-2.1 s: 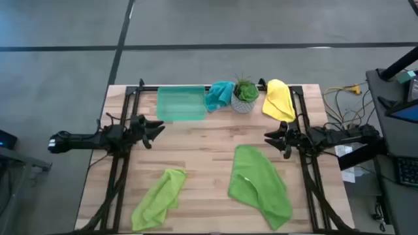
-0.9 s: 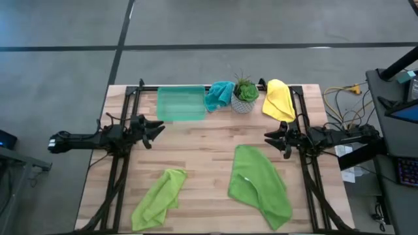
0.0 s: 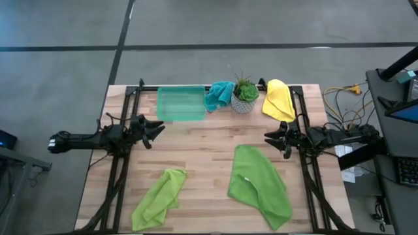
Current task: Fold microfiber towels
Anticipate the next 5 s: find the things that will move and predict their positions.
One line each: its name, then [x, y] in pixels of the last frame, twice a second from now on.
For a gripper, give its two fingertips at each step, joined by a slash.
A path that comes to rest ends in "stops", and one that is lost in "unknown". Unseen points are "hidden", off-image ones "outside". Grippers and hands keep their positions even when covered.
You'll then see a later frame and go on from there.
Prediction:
robot's left gripper: [165, 124]/[166, 128] [165, 124]/[166, 128] [164, 123]/[166, 128] [149, 108]/[149, 113] [121, 99]/[116, 103] [142, 104]/[138, 107] [156, 108]/[153, 110] [151, 99]/[149, 101] [181, 110]/[181, 113] [196, 113]/[199, 118] [210, 106]/[212, 113]
robot's right gripper: [264, 140]/[264, 135] [264, 140]/[264, 135] [265, 138]/[264, 134] [277, 125]/[273, 124] [295, 117]/[288, 116] [297, 127]/[290, 125] [296, 125]/[290, 123] [295, 119]/[289, 117] [308, 113]/[301, 110] [298, 108]/[292, 104] [289, 98]/[286, 94]

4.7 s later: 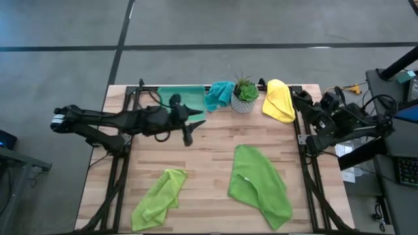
teal microfiber towel: [219, 95] [219, 95] [219, 95] [219, 95] [219, 95] [219, 95] [219, 95] [219, 96] [219, 106] [220, 109] [224, 105]
robot's left gripper: [203, 110]/[206, 117] [211, 107]/[212, 113] [219, 98]/[221, 103] [220, 97]/[222, 102] [222, 96]/[223, 98] [219, 98]/[220, 102] [218, 96]/[221, 102] [224, 95]/[224, 95] [219, 98]/[219, 98] [221, 103]/[221, 103] [229, 90]/[229, 90]
robot's right gripper: [295, 102]/[291, 97] [283, 98]/[280, 94] [276, 97]/[275, 91] [297, 90]/[295, 84] [298, 92]/[296, 86] [300, 96]/[296, 90] [301, 96]/[297, 91] [301, 94]/[297, 89] [286, 101]/[284, 95] [268, 116]/[267, 110] [238, 122]/[241, 112]

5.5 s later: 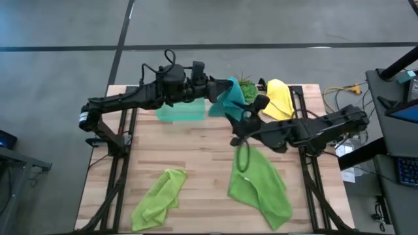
teal microfiber towel: [228, 101] [236, 99] [238, 98] [217, 118] [212, 169] [204, 172] [204, 169] [204, 169] [201, 169] [190, 151] [183, 135]
robot's left gripper: [233, 80]/[233, 80] [235, 87]/[235, 87] [228, 83]/[228, 83] [216, 114]/[216, 114] [209, 145]/[209, 145] [199, 142]/[198, 149] [183, 141]/[183, 150] [184, 138]/[186, 146] [182, 148]/[183, 150] [182, 135]/[182, 135] [187, 124]/[187, 124]
robot's right gripper: [226, 112]/[233, 101] [233, 96]/[238, 91] [252, 98]/[252, 98] [248, 118]/[248, 118] [252, 126]/[252, 126] [245, 140]/[245, 140] [239, 142]/[239, 142] [240, 132]/[240, 132] [247, 126]/[247, 126] [231, 130]/[231, 130] [207, 129]/[207, 120]

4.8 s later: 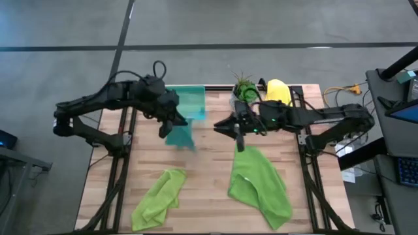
teal microfiber towel: [181, 133] [186, 138] [190, 142] [190, 142] [191, 142] [192, 141] [196, 138] [200, 134] [204, 137] [203, 139] [198, 124]
robot's left gripper: [188, 123]/[188, 123] [185, 126]/[185, 126] [186, 124]/[186, 124] [186, 124]/[186, 124] [184, 122]/[184, 122] [179, 125]/[179, 125] [175, 144]/[175, 144] [176, 130]/[176, 130] [174, 135]/[174, 135] [171, 151]/[171, 151] [163, 112]/[163, 112]
robot's right gripper: [214, 128]/[214, 125] [197, 131]/[197, 121] [188, 122]/[190, 114] [191, 120]/[193, 114] [193, 128]/[194, 123] [205, 128]/[205, 128] [229, 136]/[229, 136] [230, 126]/[230, 126] [230, 136]/[230, 136] [229, 149]/[229, 149] [224, 112]/[224, 112]

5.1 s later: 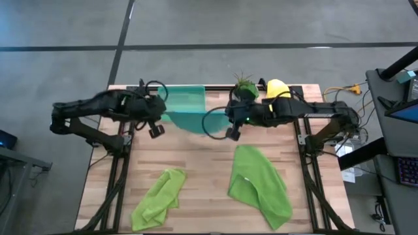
teal microfiber towel: [197, 121] [204, 140] [206, 153] [207, 157] stops
lime green microfiber towel: [158, 200] [158, 200] [158, 200] [158, 200] [150, 200] [144, 195] [147, 190] [149, 190] [148, 191] stops
large green microfiber towel: [260, 185] [260, 185] [260, 185] [260, 185] [260, 185] [263, 185] [269, 181] [272, 179] stops
robot's left gripper: [163, 113]/[163, 113] [172, 155]/[172, 155] [177, 168]/[177, 169] [170, 170]/[170, 176] [154, 178]/[154, 181] [138, 175]/[138, 176] [155, 165]/[155, 165] [134, 185]/[134, 185] [138, 184]/[139, 189] [179, 172]/[179, 178] [184, 176]/[184, 183]
robot's right gripper: [226, 114]/[226, 114] [231, 152]/[231, 152] [232, 168]/[232, 168] [238, 171]/[239, 167] [249, 166]/[251, 163] [251, 164]/[253, 163] [278, 152]/[279, 151] [267, 139]/[268, 138] [243, 159]/[243, 157] [240, 170]/[240, 163] [236, 181]/[235, 174]

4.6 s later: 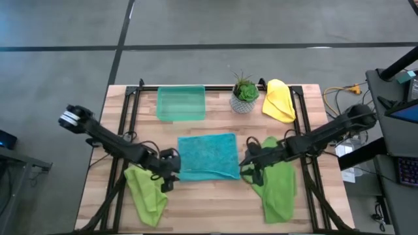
robot's left gripper: [180, 174]/[180, 180] [183, 176]/[184, 182] [183, 171]/[184, 177] [180, 170]/[181, 176] [182, 171]/[183, 176] [182, 179]/[182, 179] [180, 174]/[180, 174] [182, 166]/[182, 166] [181, 162]/[181, 162] [180, 157]/[180, 157] [179, 151]/[179, 151]
robot's right gripper: [239, 174]/[239, 166] [235, 182]/[235, 175] [236, 178]/[236, 178] [236, 179]/[236, 179] [236, 179]/[236, 179] [237, 179]/[237, 179] [238, 174]/[238, 174] [234, 157]/[234, 157] [234, 152]/[234, 152] [234, 148]/[234, 148] [234, 144]/[234, 144]

